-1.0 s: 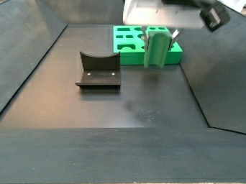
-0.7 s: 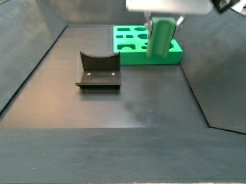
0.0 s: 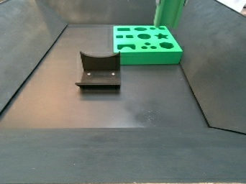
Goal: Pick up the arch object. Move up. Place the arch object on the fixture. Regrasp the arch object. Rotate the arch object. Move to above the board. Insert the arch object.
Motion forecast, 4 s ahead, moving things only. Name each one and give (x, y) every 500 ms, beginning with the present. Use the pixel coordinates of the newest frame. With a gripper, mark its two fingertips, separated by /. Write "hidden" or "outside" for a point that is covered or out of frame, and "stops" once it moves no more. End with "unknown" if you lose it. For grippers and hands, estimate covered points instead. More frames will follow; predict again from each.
green arch block: (170, 7) (176, 0) hidden hidden hidden hidden (131, 20) (130, 27) (130, 31)
gripper: (163, 2)/(177, 3) outside outside outside outside outside (125, 16)/(137, 15) (124, 31)/(136, 31) (121, 32)/(132, 31)

